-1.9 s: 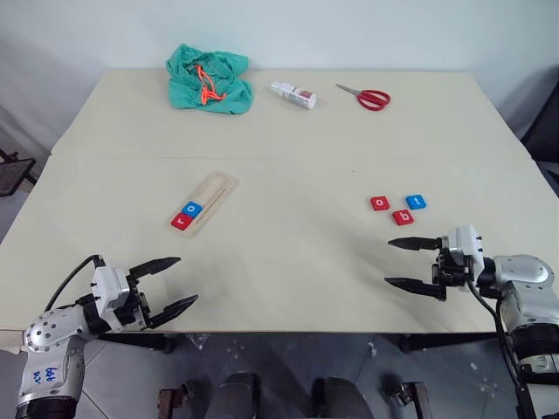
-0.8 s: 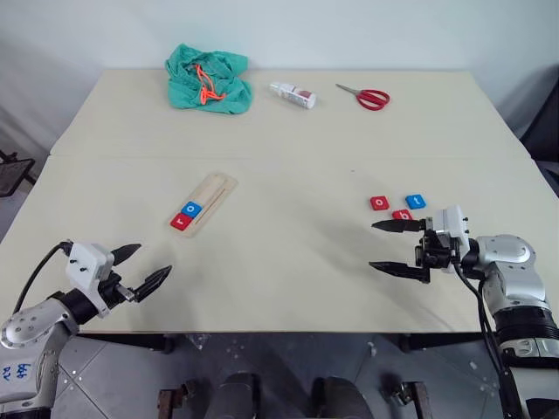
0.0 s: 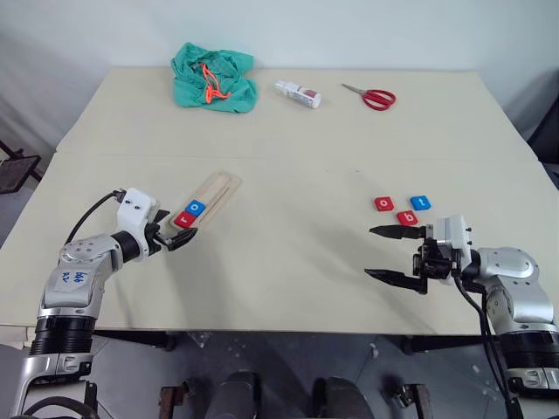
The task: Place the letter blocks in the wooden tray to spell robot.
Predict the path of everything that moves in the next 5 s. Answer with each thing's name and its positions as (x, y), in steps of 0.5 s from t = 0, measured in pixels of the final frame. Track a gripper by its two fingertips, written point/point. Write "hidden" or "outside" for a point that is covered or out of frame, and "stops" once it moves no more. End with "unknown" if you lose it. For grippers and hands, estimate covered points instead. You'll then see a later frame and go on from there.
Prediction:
wooden tray: (207, 203) (209, 202) (237, 213) (303, 255) (324, 273) (331, 280) stops
red letter r block: (185, 220) (187, 219) (211, 227) (265, 257) (285, 270) (292, 275) stops
blue letter o block: (196, 208) (197, 207) (225, 216) (282, 253) (303, 269) (310, 275) stops
left gripper: (170, 212)/(197, 228) (176, 215)/(204, 230) (204, 220)/(224, 241) (264, 244)/(268, 277) (284, 257)/(286, 291) (293, 261)/(292, 299) (282, 252)/(283, 289) (268, 213)/(273, 256) (255, 243)/(257, 286) (255, 245)/(257, 289) (255, 246)/(257, 291)
right gripper: (369, 230)/(364, 270) (369, 231)/(364, 271) (369, 228)/(363, 267) (383, 254)/(383, 297) (390, 258)/(386, 301) (392, 257)/(387, 300) (401, 249)/(391, 289) (427, 227)/(397, 244) (456, 240)/(419, 252) (443, 231)/(408, 241) (430, 221)/(397, 230)

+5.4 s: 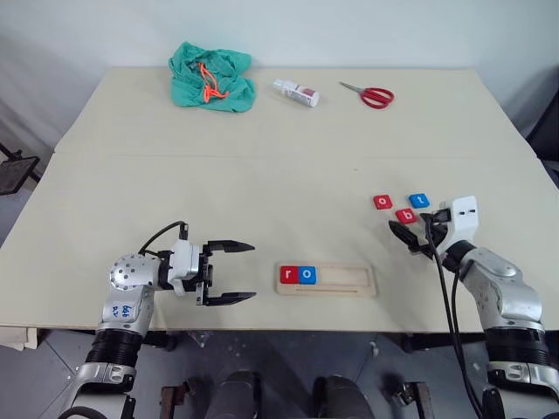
red letter b block: (405, 216) (405, 220) (405, 237) (401, 266) (397, 269) (397, 270) (397, 270) (374, 272) (350, 273) (330, 275) (328, 276)
right gripper: (419, 214)/(389, 221) (416, 217)/(391, 223) (415, 237)/(396, 239) (415, 266)/(392, 268) (416, 267)/(388, 279) (410, 261)/(389, 285) (399, 254)/(390, 286) (373, 258)/(367, 286) (347, 261)/(345, 285) (326, 265)/(326, 285) (319, 257)/(320, 296)

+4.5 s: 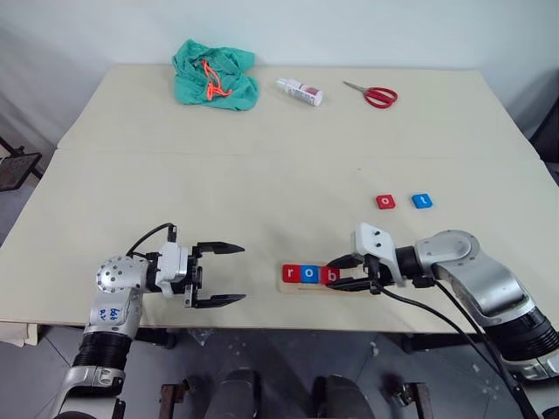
right gripper: (326, 265)/(326, 285) (319, 257)/(320, 296) (328, 259)/(327, 289) (326, 279)/(324, 292) (319, 288)/(319, 291) (362, 252)/(352, 260) (416, 223)/(392, 237) (433, 229)/(400, 243) (421, 214)/(389, 226) (397, 194)/(367, 202) (389, 197)/(362, 203)

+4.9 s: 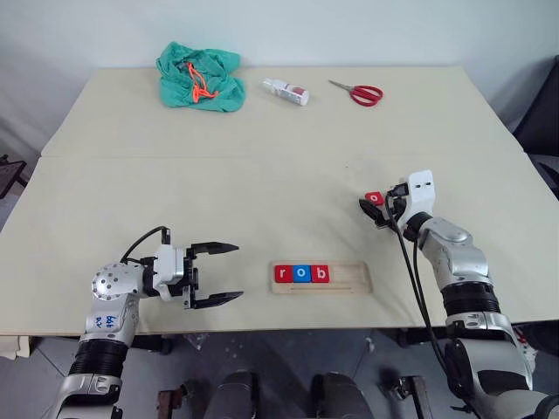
red letter o block: (374, 199) (387, 220) (399, 243) (397, 259) (392, 264) (391, 264) (389, 263) (366, 260) (349, 270) (347, 274) (348, 275)
right gripper: (387, 192)/(359, 199) (398, 215)/(375, 220) (408, 240)/(388, 244) (411, 251)/(385, 259) (408, 247)/(382, 270) (397, 247)/(393, 282) (389, 251)/(391, 277) (367, 251)/(366, 271) (350, 260)/(350, 280) (352, 257)/(351, 288) (372, 253)/(365, 289)

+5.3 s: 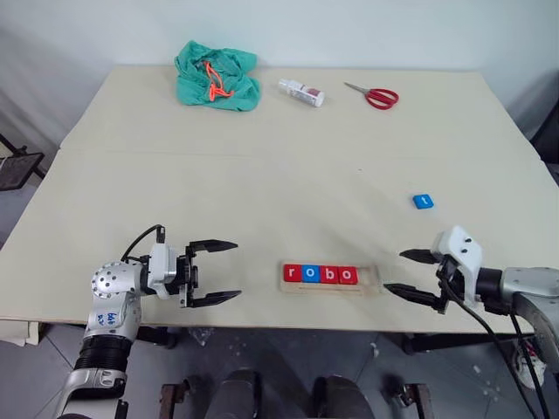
blue letter t block: (423, 202) (421, 201) (417, 199) (416, 202) (416, 229) (404, 262) (403, 271) (403, 271) (404, 271) (391, 259) (367, 271)
right gripper: (399, 254)/(383, 285) (457, 213)/(423, 225) (433, 193)/(402, 202) (424, 194)/(403, 200) (424, 222)/(402, 225) (414, 253)/(387, 257) (416, 255)/(386, 267) (409, 249)/(397, 275) (401, 247)/(403, 283) (388, 251)/(387, 270) (362, 261)/(363, 282)

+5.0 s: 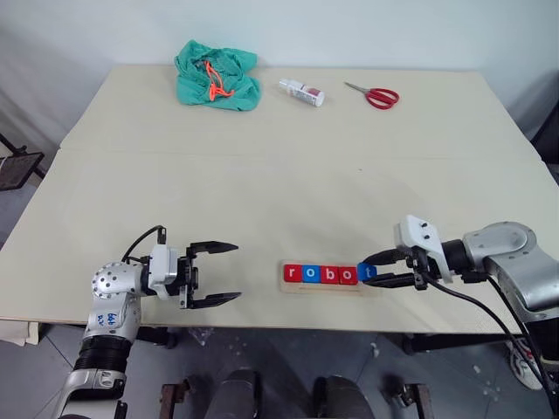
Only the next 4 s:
left gripper: (238, 247)/(242, 293) (238, 249)/(242, 295) (238, 248)/(243, 294) (240, 247)/(244, 293) (239, 250)/(244, 295) (240, 249)/(245, 294) (240, 249)/(245, 294) (226, 234)/(237, 275) (199, 211)/(218, 247)
right gripper: (362, 261)/(363, 282) (360, 258)/(362, 293) (370, 258)/(369, 278) (369, 279)/(368, 282) (367, 277)/(366, 281) (361, 268)/(360, 271) (358, 264)/(357, 268) (397, 257)/(393, 268) (425, 246)/(419, 281)

